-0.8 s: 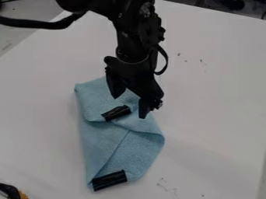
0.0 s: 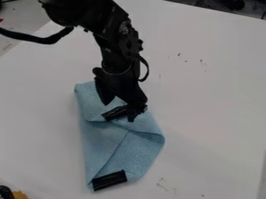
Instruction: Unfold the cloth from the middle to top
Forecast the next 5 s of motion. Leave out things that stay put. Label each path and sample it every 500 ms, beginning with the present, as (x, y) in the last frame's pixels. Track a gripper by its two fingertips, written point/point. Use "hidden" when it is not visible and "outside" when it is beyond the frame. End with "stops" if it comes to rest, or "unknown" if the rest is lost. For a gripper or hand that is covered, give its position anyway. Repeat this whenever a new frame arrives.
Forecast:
light blue cloth with black tape: (118, 132) (118, 132) (118, 132) (118, 132) (118, 132) (118, 132) (118, 132) (118, 132) (116, 131) (115, 127) (115, 122)
black robot gripper: (106, 105)/(130, 121) (107, 112)/(126, 124) (110, 117)/(120, 123) (111, 106)/(118, 110) (112, 95)/(128, 104) (115, 108)/(135, 120) (119, 115)/(129, 121) (118, 112)/(123, 114) (108, 86)/(113, 88) (102, 70)/(107, 72) (102, 60)/(107, 62)

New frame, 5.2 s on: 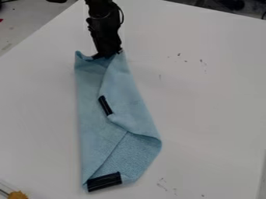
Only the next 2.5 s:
black robot gripper: (102, 55)/(108, 58) (99, 45)/(109, 54) (96, 35)/(111, 49) (93, 43)/(108, 56) (91, 50)/(106, 64) (89, 56)/(105, 69)

